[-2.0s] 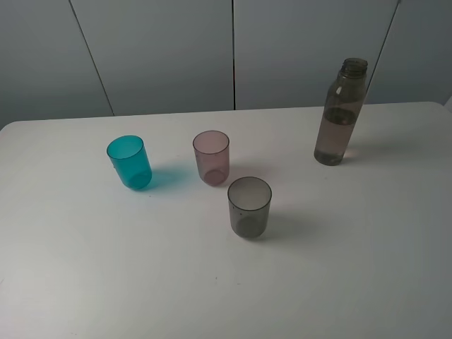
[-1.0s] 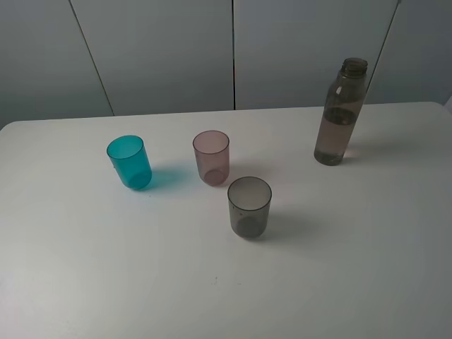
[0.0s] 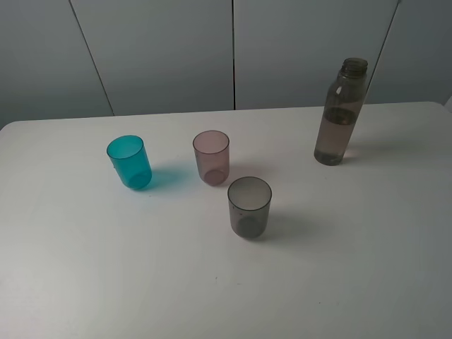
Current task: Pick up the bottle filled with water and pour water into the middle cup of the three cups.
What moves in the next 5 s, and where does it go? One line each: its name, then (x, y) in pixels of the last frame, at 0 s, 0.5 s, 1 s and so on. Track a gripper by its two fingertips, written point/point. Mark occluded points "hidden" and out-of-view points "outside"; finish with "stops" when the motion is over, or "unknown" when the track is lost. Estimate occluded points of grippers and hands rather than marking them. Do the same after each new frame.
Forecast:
black robot gripper: outside (399, 79)/(413, 75) (362, 114)/(383, 106) (332, 122)/(355, 113) (310, 140)/(343, 135) (311, 131)/(348, 128) (313, 123)/(353, 121) (312, 121)/(355, 121) (312, 122)/(357, 123) (312, 117)/(356, 119) (315, 117)/(354, 119)

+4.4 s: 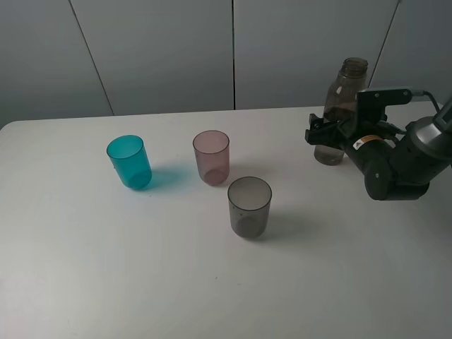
smoky brown translucent bottle: (340, 113) (340, 113) (341, 113) (338, 113) (336, 110) (333, 85) (306, 56) (273, 29) (260, 47) (247, 65) (243, 80)
black robot gripper: (311, 117)/(357, 119) (314, 117)/(355, 119) (317, 117)/(353, 119) (315, 117)/(349, 119) (313, 115)/(347, 116) (308, 92)/(344, 93) (280, 68)/(316, 65) (248, 47)/(283, 38) (238, 66)/(271, 46) (229, 84)/(260, 54) (228, 96)/(254, 65)

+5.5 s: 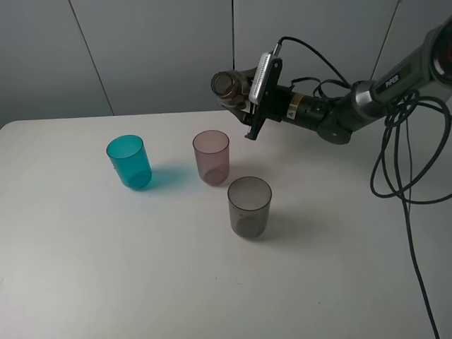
smoky brown translucent bottle: (239, 91) (237, 98) (235, 103) (234, 101) (234, 100) (234, 99) (234, 98) (234, 97) (233, 96) (232, 92) (231, 89)
black robot gripper: (225, 107)/(244, 73) (227, 114)/(236, 79) (229, 120)/(228, 83) (229, 116)/(227, 80) (230, 115)/(226, 79) (231, 114)/(225, 78) (232, 113)/(225, 78) (232, 112)/(224, 77) (232, 109)/(223, 75) (232, 105)/(223, 71) (232, 101)/(222, 68)

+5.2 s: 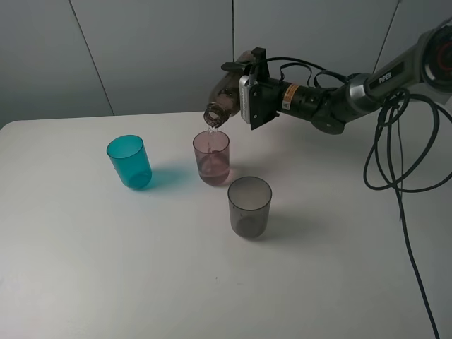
smoky brown translucent bottle: (231, 88) (230, 88) (232, 87) (233, 86) (232, 86) (231, 85) (233, 86) (234, 85) (237, 68) (254, 50) (285, 60)
black robot gripper: (232, 100)/(222, 67) (232, 100)/(221, 68) (235, 99)/(223, 68) (236, 98)/(223, 67) (237, 97)/(223, 67) (237, 96)/(222, 67) (233, 99)/(225, 66) (229, 101)/(231, 64) (223, 86)/(249, 59) (234, 66)/(266, 54) (264, 73)/(298, 67)

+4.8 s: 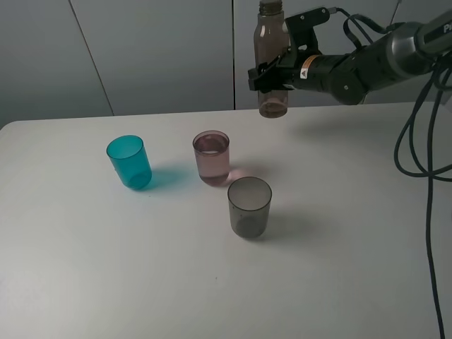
smoky brown translucent bottle: (271, 59) (312, 63) (335, 81) (330, 96) (328, 102) stops
black robot gripper: (252, 73)/(285, 65) (288, 74)/(323, 72) (310, 90)/(345, 91) (308, 103)/(342, 104) (306, 108)/(340, 109) (306, 110)/(340, 112) (305, 110)/(341, 112) (302, 115)/(343, 117) (302, 117)/(342, 116) (314, 122)/(343, 113) (332, 133)/(344, 111)

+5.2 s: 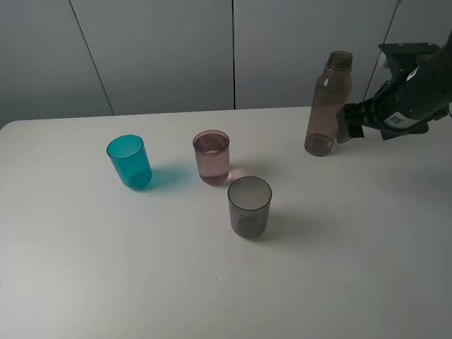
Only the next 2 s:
black robot gripper: (339, 137)/(345, 110) (408, 150)/(411, 112) outside outside outside

